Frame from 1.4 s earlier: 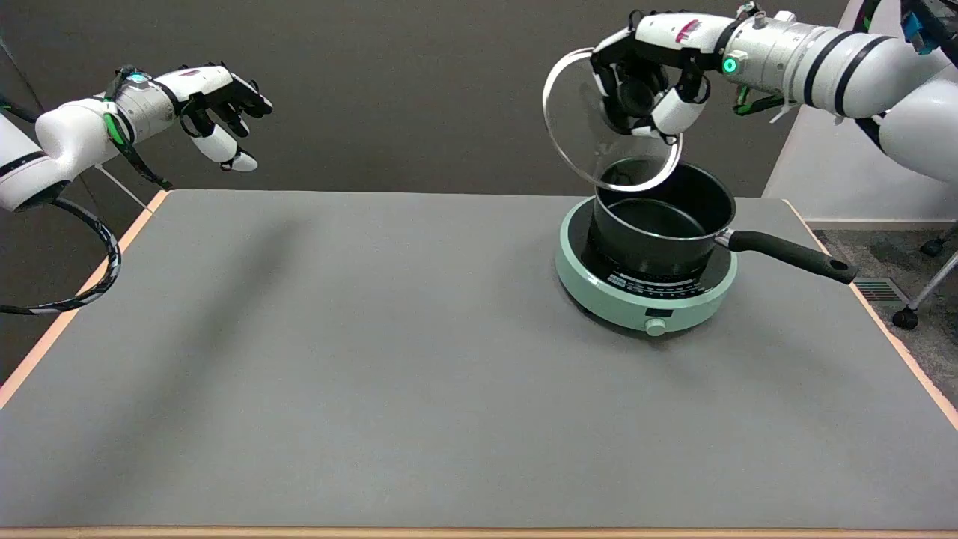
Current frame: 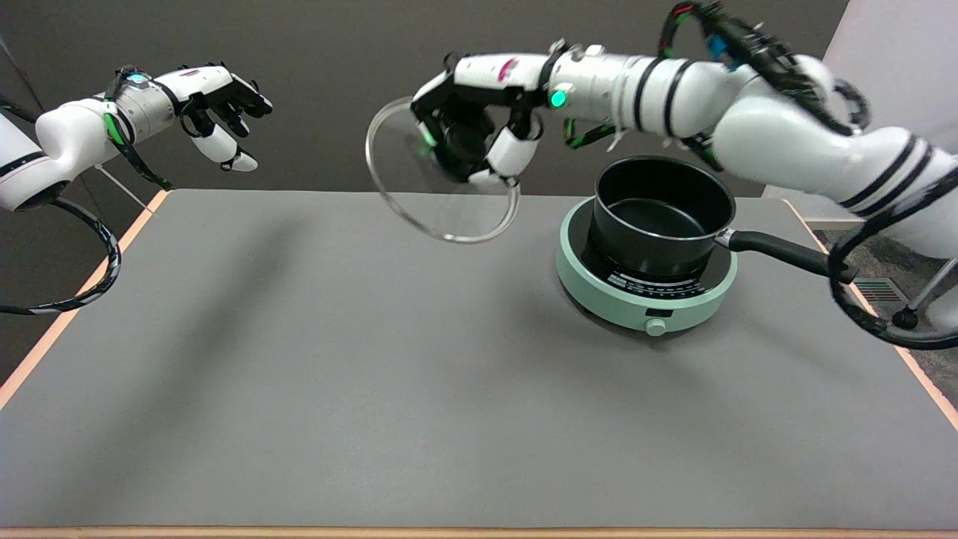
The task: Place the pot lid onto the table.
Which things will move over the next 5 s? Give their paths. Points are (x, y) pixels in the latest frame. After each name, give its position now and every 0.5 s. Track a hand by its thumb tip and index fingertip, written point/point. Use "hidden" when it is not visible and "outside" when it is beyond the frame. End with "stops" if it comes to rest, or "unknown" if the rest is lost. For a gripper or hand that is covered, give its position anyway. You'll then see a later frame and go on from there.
glass pot lid with black knob: (443, 169) (426, 219) (425, 252) (447, 259) (469, 266) (480, 269) (489, 270) (495, 271) (491, 274) (481, 275) (481, 275)
right robot hand: (474, 178)/(454, 171) (455, 222)/(433, 218) (450, 251)/(428, 249) (467, 258)/(446, 255) (485, 265)/(465, 261) (494, 267)/(475, 262) (501, 268)/(483, 262) (507, 268)/(488, 262) (503, 268)/(471, 247) (491, 257)/(462, 216) (500, 202)/(481, 148)

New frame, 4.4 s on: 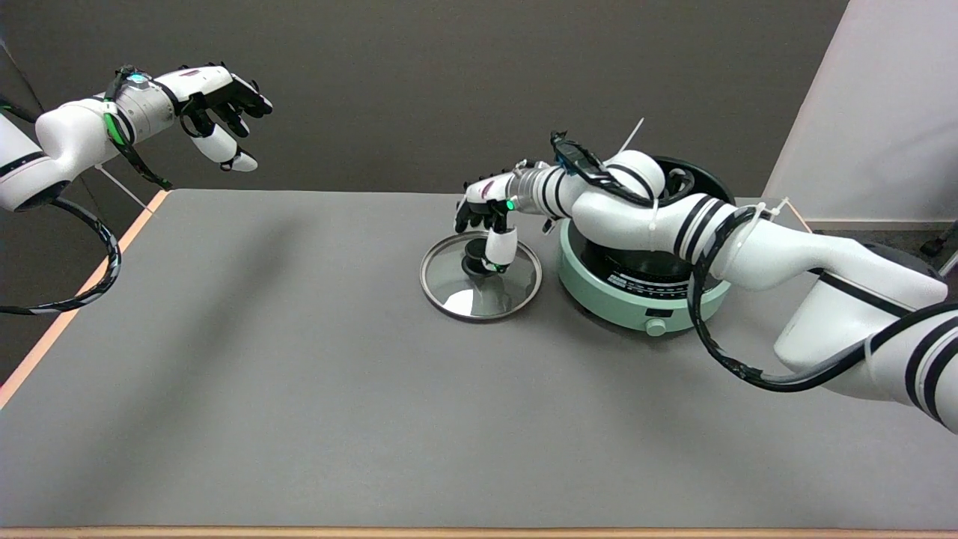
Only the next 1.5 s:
right robot hand: (489, 268)/(458, 229) (498, 213)/(477, 162) (507, 159)/(496, 94) (512, 126)/(507, 54)

